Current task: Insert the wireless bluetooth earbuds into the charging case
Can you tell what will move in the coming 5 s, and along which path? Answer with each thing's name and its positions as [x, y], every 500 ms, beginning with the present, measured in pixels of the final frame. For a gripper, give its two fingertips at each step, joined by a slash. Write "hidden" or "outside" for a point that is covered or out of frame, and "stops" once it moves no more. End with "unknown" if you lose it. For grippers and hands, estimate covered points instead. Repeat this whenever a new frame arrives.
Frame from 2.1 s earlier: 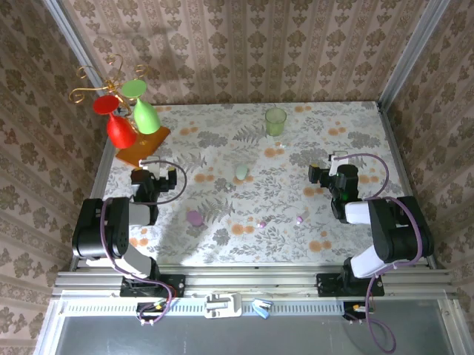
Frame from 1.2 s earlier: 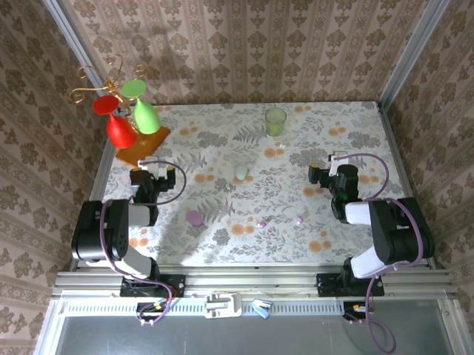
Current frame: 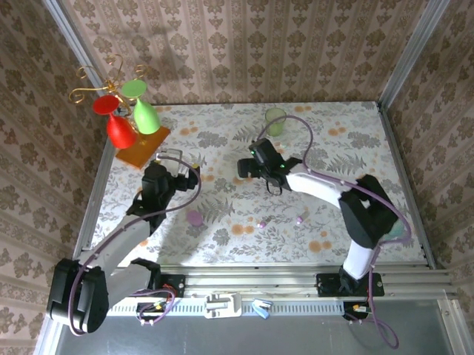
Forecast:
robot's left gripper: [167, 160]/[194, 165] [164, 165]/[191, 169] [165, 166]/[192, 170] [167, 166]/[194, 170] [168, 166]/[195, 170] [167, 165]/[194, 169] [167, 165]/[194, 170] [168, 167]/[194, 171] [168, 168]/[194, 172] [168, 169]/[194, 173] [177, 167]/[202, 176]
robot's right gripper: [245, 165]/[269, 163] [236, 162]/[256, 161] [252, 166]/[269, 167] [252, 167]/[275, 162] [246, 180]/[255, 163] [251, 184]/[256, 172] [251, 183]/[254, 176] [248, 186]/[252, 175] [244, 184]/[248, 173] [243, 183]/[245, 175] [250, 186]/[253, 179]

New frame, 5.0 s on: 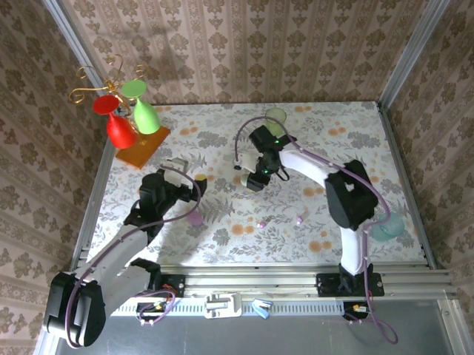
robot's left gripper: [178, 167]/[203, 176] [229, 164]/[237, 186] [239, 174]/[239, 190] [240, 179]/[240, 191] [240, 182]/[240, 191] [241, 182]/[241, 190] [241, 177]/[241, 185] stops
robot's right gripper: [250, 186]/[253, 179] [250, 181]/[252, 173] [245, 185]/[246, 176] [243, 189]/[242, 180] [243, 190]/[243, 181] [244, 192]/[244, 178] [248, 187]/[248, 175] stops

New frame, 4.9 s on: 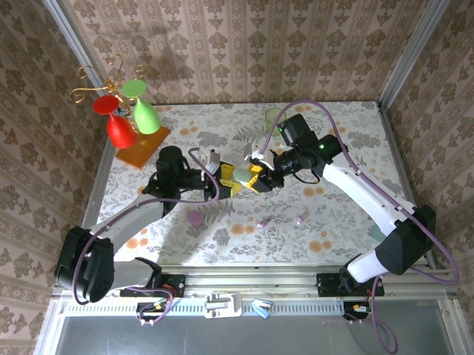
mint green charging case: [242, 175] [242, 175] [242, 175] [242, 175] [242, 173] [240, 168] [232, 158] [225, 155] [220, 156] stops
robot's left gripper: [241, 176]/[241, 186] [241, 176]/[241, 187] [241, 176]/[241, 185] [241, 177]/[241, 185] [241, 175]/[241, 183] [241, 173]/[241, 181] [231, 160]/[233, 167] [220, 158]/[224, 165] [215, 158]/[219, 165] stops
robot's right gripper: [248, 185]/[248, 177] [248, 185]/[248, 177] [247, 185]/[247, 178] [247, 185]/[248, 169] [248, 177]/[251, 161] [248, 172]/[254, 148] [256, 156]/[267, 134] [276, 137]/[296, 137] [282, 144]/[294, 148] [287, 145]/[294, 151] [283, 142]/[288, 147]

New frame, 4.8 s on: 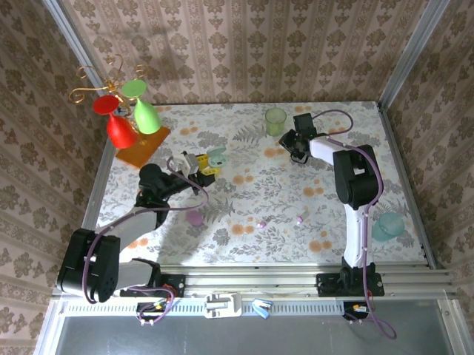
mint green earbud: [278, 143] [278, 143] [278, 143] [278, 159] [272, 183] [271, 190] [270, 190] [271, 191] hidden hidden hidden
mint green earbud: [282, 146] [282, 146] [282, 146] [280, 160] [274, 184] [273, 190] [273, 190] [273, 191] hidden hidden hidden
robot's right gripper: [284, 142]/[289, 147] [283, 142]/[287, 146] [283, 143]/[286, 145] [281, 153]/[284, 155] [273, 182]/[277, 183] [269, 184]/[278, 186] [270, 184]/[275, 186] [272, 187]/[277, 188] [274, 187]/[277, 188] [286, 189]/[290, 189] [287, 194]/[292, 194]

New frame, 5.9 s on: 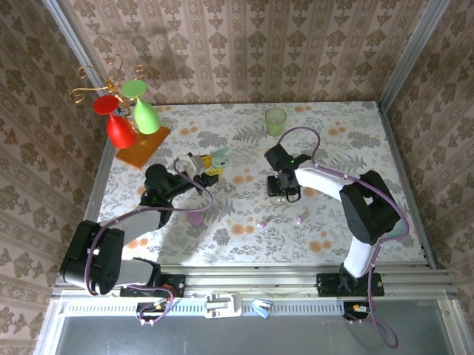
mint green earbud: [279, 200] [279, 200] hidden hidden [279, 201] [278, 203] [277, 204] [276, 206] [276, 207] stops
robot's right gripper: [274, 191]/[284, 191] [273, 194]/[284, 194] [272, 202]/[282, 204] [278, 196]/[286, 198] [275, 192]/[281, 195] [273, 196]/[278, 198] [272, 197]/[278, 199] [274, 198]/[280, 199] [272, 202]/[278, 203] [271, 204]/[277, 204] [269, 206]/[274, 207]

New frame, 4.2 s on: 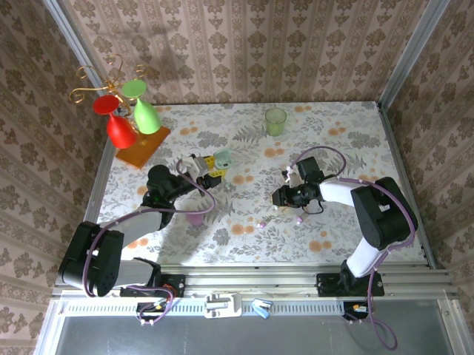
mint green charging case: [223, 160] [223, 160] [223, 160] [223, 160] [223, 160] [223, 160] [224, 160] [224, 160] [229, 165] [231, 169] [232, 171]
robot's left gripper: [221, 161]/[225, 169] [221, 161]/[225, 169] [221, 161]/[225, 169] [221, 161]/[225, 168] [221, 161]/[225, 168] [221, 161]/[226, 168] [222, 161]/[226, 169] [222, 162]/[227, 169] [226, 166]/[229, 174] [230, 172]/[232, 180] [230, 173]/[232, 180]
robot's right gripper: [272, 202]/[278, 203] [271, 205]/[276, 206] [269, 207]/[274, 207] [270, 206]/[273, 207] [281, 197]/[285, 198] [290, 192]/[294, 193] [290, 192]/[294, 192] [291, 190]/[295, 190] [265, 179]/[269, 178] [238, 172]/[241, 170] [239, 172]/[241, 170]

